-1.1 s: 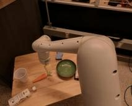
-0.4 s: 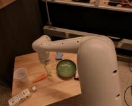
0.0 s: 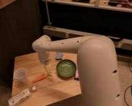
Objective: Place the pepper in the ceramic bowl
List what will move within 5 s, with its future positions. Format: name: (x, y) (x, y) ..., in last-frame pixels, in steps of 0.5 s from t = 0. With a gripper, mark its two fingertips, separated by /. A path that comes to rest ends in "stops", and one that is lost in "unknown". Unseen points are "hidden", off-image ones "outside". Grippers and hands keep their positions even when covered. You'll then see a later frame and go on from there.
orange toy carrot: (41, 77) (41, 77) (41, 77) (41, 77) (41, 77) (41, 77) (41, 77) (41, 77) (41, 77) (41, 77) (42, 75)
robot's right gripper: (48, 73)/(41, 63) (48, 73)/(41, 63) (48, 73)/(41, 63) (48, 74)/(41, 63) (48, 72)/(41, 61) (47, 72)/(40, 61) (44, 75)/(37, 64) (42, 79)/(36, 68) (41, 81)/(35, 71) (40, 79)/(37, 74) (40, 76)/(39, 76)

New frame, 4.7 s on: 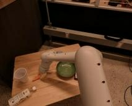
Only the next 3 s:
orange toy carrot: (41, 76) (43, 74) (47, 72) (54, 70) (61, 69) (62, 69) (63, 68)
robot's right gripper: (40, 78)/(38, 75) (41, 75)/(40, 75) (47, 70)/(47, 69) (52, 68)/(51, 67) (61, 69)/(60, 68) (64, 72)/(64, 64) (62, 73)/(61, 62)

